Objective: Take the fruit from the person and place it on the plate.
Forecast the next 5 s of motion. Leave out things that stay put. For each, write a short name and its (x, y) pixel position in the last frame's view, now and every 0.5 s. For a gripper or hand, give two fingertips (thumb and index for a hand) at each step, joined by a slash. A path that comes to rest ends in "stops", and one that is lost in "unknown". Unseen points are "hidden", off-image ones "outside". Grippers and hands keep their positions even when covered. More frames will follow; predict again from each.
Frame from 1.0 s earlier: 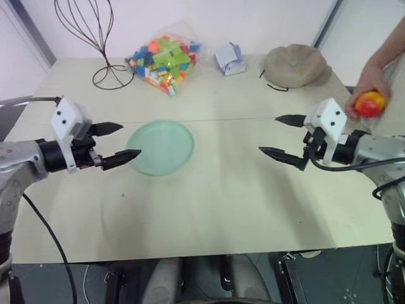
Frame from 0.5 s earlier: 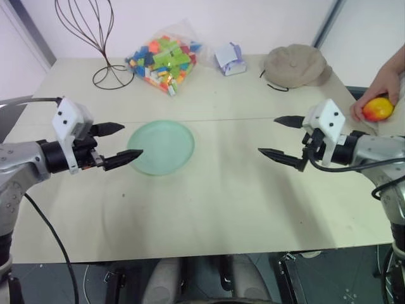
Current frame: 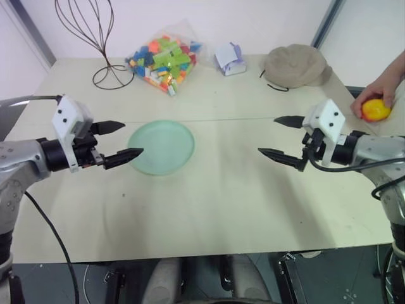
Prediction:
yellow-red fruit: (376, 110) (301, 102) (226, 94) (213, 91) (210, 92) (209, 89) (210, 91) (208, 93) (166, 128) (160, 145) (155, 145)
left gripper: (125, 125)/(144, 149) (127, 124)/(145, 149) (128, 124)/(147, 148) (133, 123)/(150, 147) (134, 123)/(151, 147) (134, 122)/(152, 147) (131, 120)/(150, 145) (128, 123)/(148, 148) (96, 136)/(120, 156) (91, 141)/(116, 160) (96, 140)/(120, 160)
right gripper: (273, 120)/(258, 149) (269, 115)/(252, 142) (265, 109)/(246, 135) (248, 96)/(226, 115) (238, 83)/(213, 100) (225, 81)/(200, 98) (219, 77)/(192, 92) (216, 79)/(190, 96) (170, 116)/(151, 133) (165, 131)/(147, 151) (191, 98)/(176, 126)
hand on the left: (387, 106)/(359, 117) (309, 94)/(281, 111) (231, 82)/(203, 105) (218, 76)/(188, 104) (216, 77)/(183, 107) (214, 74)/(180, 106) (216, 75)/(181, 108) (213, 77)/(184, 108) (311, 91)/(308, 98) (373, 99)/(370, 106) (373, 99)/(370, 107)

